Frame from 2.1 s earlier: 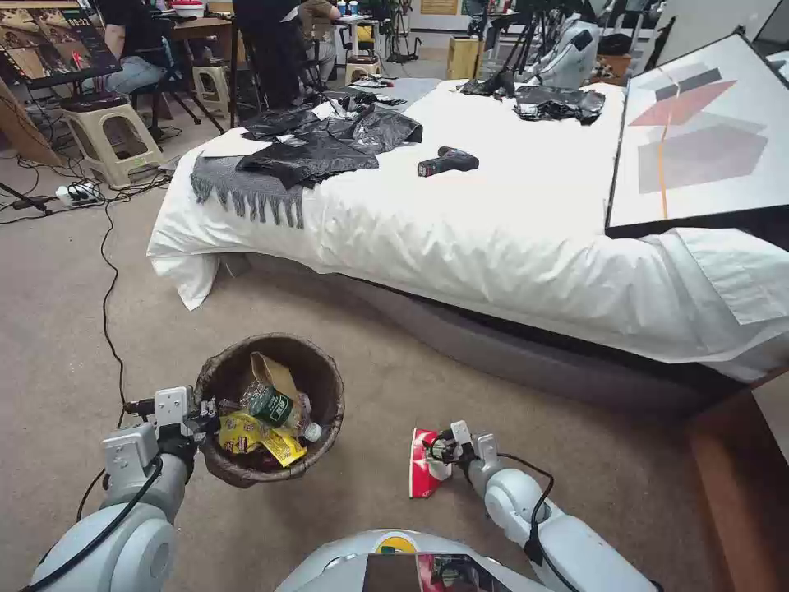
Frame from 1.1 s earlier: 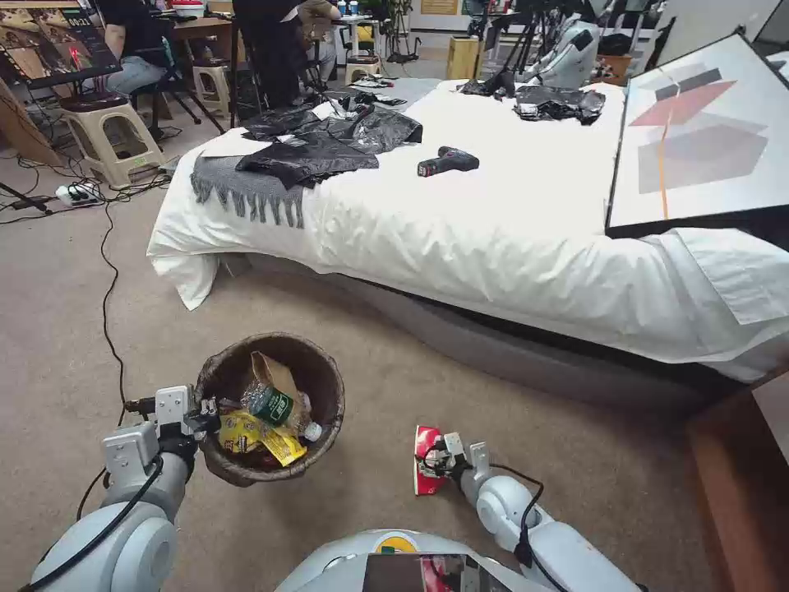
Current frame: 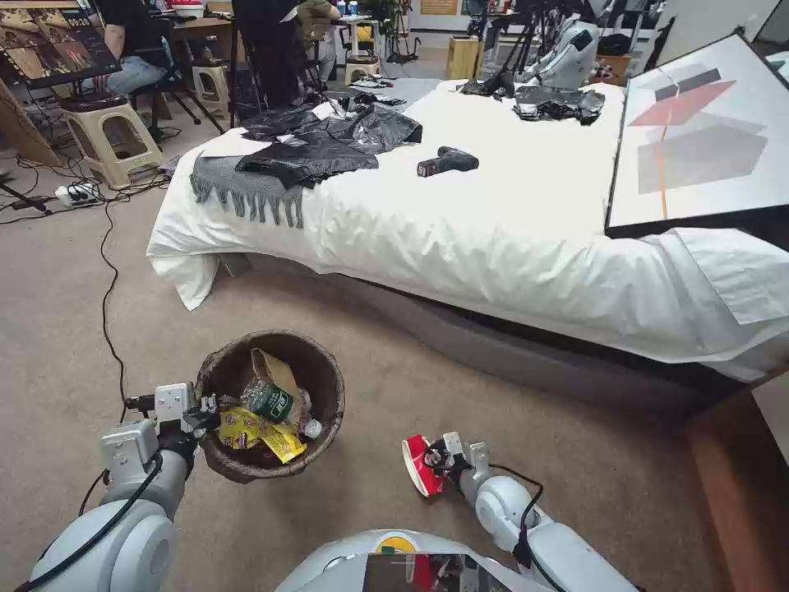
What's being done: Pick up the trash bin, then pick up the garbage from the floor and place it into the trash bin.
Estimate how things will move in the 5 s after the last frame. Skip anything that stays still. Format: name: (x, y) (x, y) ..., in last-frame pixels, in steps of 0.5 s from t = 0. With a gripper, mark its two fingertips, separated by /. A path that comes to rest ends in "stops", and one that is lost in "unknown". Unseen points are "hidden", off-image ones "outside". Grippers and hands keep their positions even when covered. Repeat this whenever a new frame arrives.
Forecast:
crushed red paper cup: (424, 465) (424, 459) (405, 409) (385, 358) (337, 344) (311, 363) (285, 381) (303, 390) stops
robot's right gripper: (433, 454)/(426, 456) (431, 449)/(429, 449) (424, 399)/(423, 399) (395, 330)/(394, 331) (334, 320)/(333, 321) (291, 354)/(290, 356) (285, 356)/(280, 364) (288, 348)/(263, 381) (302, 330)/(263, 377) (353, 302)/(311, 336) (420, 299)/(375, 321)

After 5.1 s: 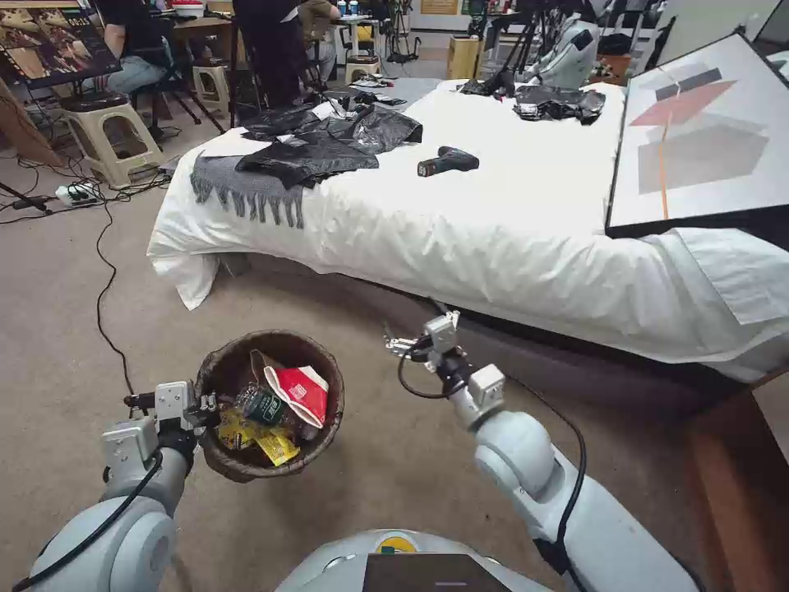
robot's right gripper: (432, 302)/(386, 322) (455, 301)/(407, 319) (472, 324)/(423, 335) (475, 331)/(426, 340) stops

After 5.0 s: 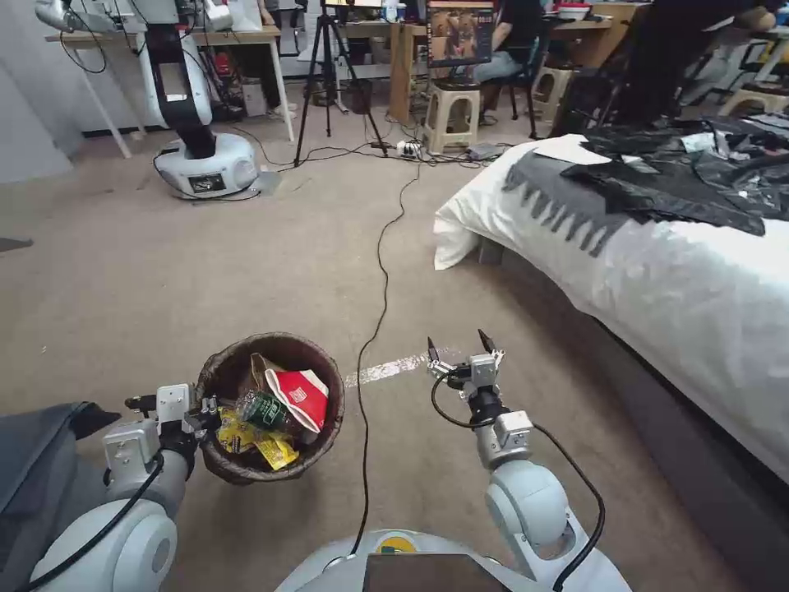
brown trash bin: (270, 407) (269, 404) (268, 394) (267, 381) (266, 390) (266, 407) (265, 420) (265, 426) stops
crushed red paper cup: (300, 397) (298, 393) (298, 382) (296, 367) (294, 370) (292, 384) (291, 395) (289, 400) (288, 404) (288, 409) (287, 411)
robot's left gripper: (211, 382)/(213, 381) (208, 379)/(211, 379) (206, 367)/(209, 367) (219, 355)/(221, 354) (217, 377)/(219, 376) (212, 404)/(214, 403) (212, 415)/(214, 414) (212, 421)/(214, 420) (211, 426)/(213, 425) (208, 432)/(221, 423) (185, 439)/(225, 411)

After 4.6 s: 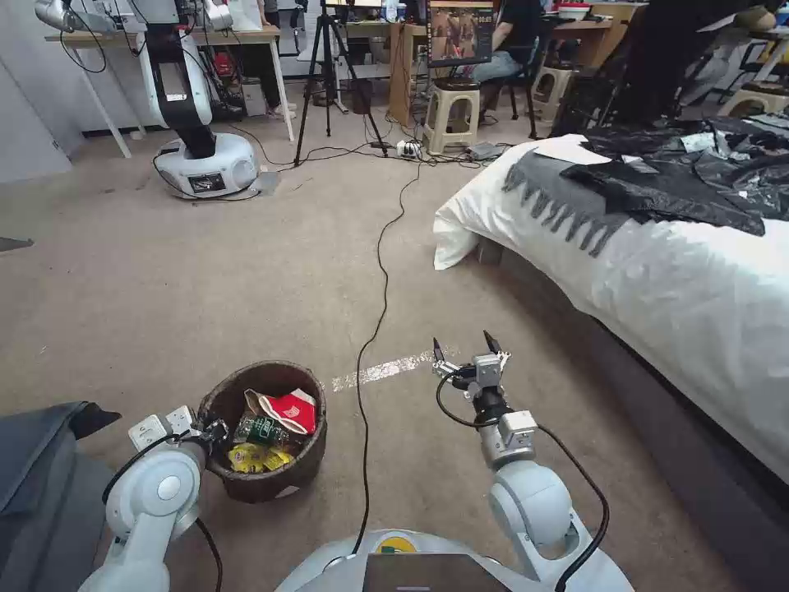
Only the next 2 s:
robot's left gripper: (205, 434)/(223, 421) (180, 439)/(226, 409) (157, 418)/(215, 389) (129, 358)/(198, 342) (119, 354)/(199, 347)

